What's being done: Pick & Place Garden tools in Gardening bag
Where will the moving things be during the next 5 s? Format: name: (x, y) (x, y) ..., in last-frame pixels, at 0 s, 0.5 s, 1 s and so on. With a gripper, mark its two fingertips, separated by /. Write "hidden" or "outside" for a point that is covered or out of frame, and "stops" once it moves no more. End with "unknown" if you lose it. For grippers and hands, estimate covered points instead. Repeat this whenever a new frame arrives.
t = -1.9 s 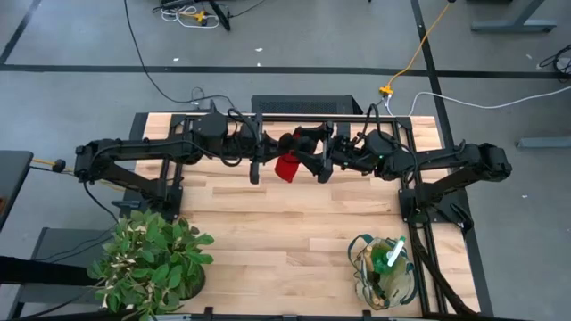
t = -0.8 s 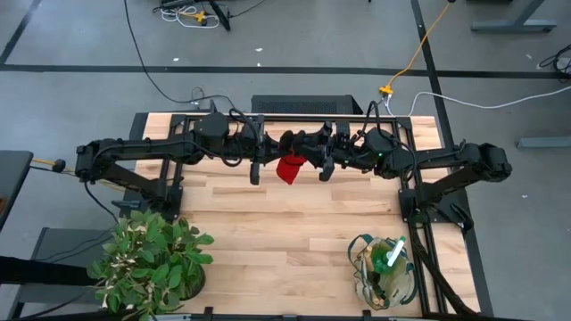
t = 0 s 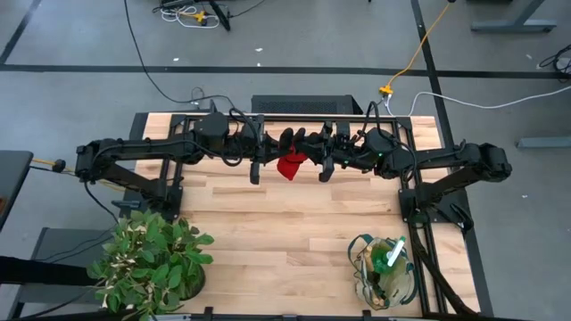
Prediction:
red and black gardening gloves: (292, 153) (292, 152) (294, 151) (315, 148) (342, 148) (350, 158) (351, 162) (358, 183) (365, 204) (378, 227) (395, 251)
robot's left gripper: (292, 150)/(292, 151) (292, 148)/(292, 153) (291, 140)/(292, 153) (278, 136)/(278, 150) (263, 133)/(263, 145) (255, 129)/(255, 141) (255, 129)/(255, 141) (255, 138)/(255, 140) (255, 143)/(255, 143) (255, 155)/(255, 155) (254, 163)/(254, 163)
robot's right gripper: (293, 141)/(293, 139) (293, 141)/(293, 139) (295, 140)/(295, 138) (313, 140)/(313, 137) (341, 140)/(341, 137) (350, 151)/(350, 148) (351, 157)/(350, 154) (358, 177)/(357, 175) (367, 201)/(366, 200) (382, 226)/(380, 224) (411, 256)/(409, 254)

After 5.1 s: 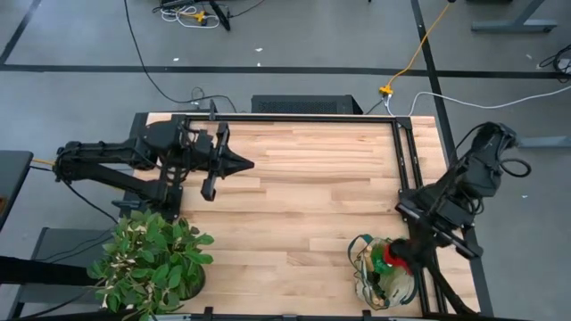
red and black gardening gloves: (398, 256) (399, 272) (394, 283) (390, 286) (387, 285) (385, 285) stops
robot's right gripper: (415, 260)/(414, 258) (413, 284)/(411, 283) (404, 292)/(402, 291) (397, 292)/(395, 291) (392, 289)/(390, 288) (391, 288)/(388, 286) (388, 286)/(381, 281) (390, 288)/(376, 276) stops

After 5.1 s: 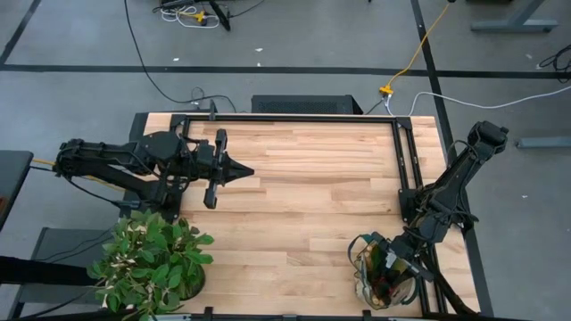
robot's right gripper: (390, 289)/(373, 274) (400, 295)/(373, 275) (394, 274)/(372, 252) (381, 250)/(372, 240) (363, 220)/(363, 219) (363, 198)/(363, 198) (372, 191)/(372, 191) (371, 205)/(371, 205) (362, 203)/(362, 203) (361, 199)/(361, 199) (359, 194)/(359, 194)

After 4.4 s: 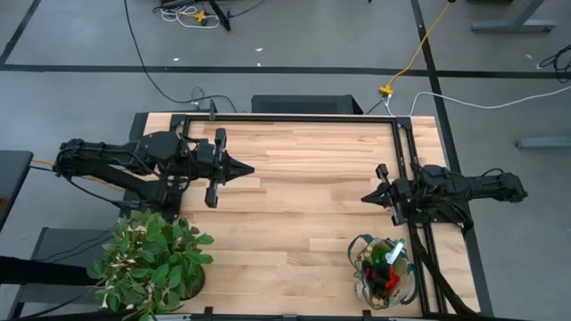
robot's left gripper: (255, 170)/(255, 170) (255, 170)/(255, 170) (255, 170)/(255, 170) (255, 169)/(255, 169) (255, 169)/(255, 169) (255, 169)/(255, 169) (252, 177)/(252, 177) (251, 179)/(251, 179) (254, 186)/(254, 186) (252, 193)/(252, 193) (239, 189)/(239, 190)
robot's right gripper: (361, 200)/(361, 200) (359, 195)/(359, 195) (357, 193)/(357, 193) (355, 192)/(355, 192) (354, 187)/(354, 187) stops

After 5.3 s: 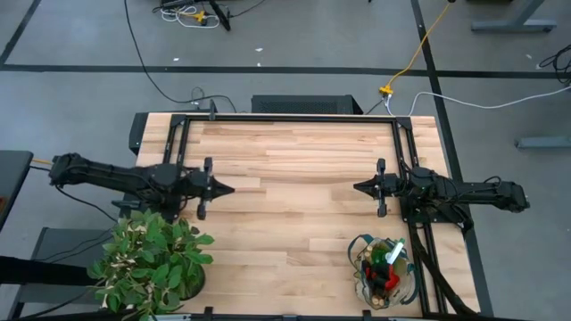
robot's left gripper: (235, 190)/(235, 190) (229, 191)/(229, 192) (225, 184)/(225, 184) (222, 180)/(222, 180) (224, 186)/(224, 186) (224, 189)/(224, 189) stops

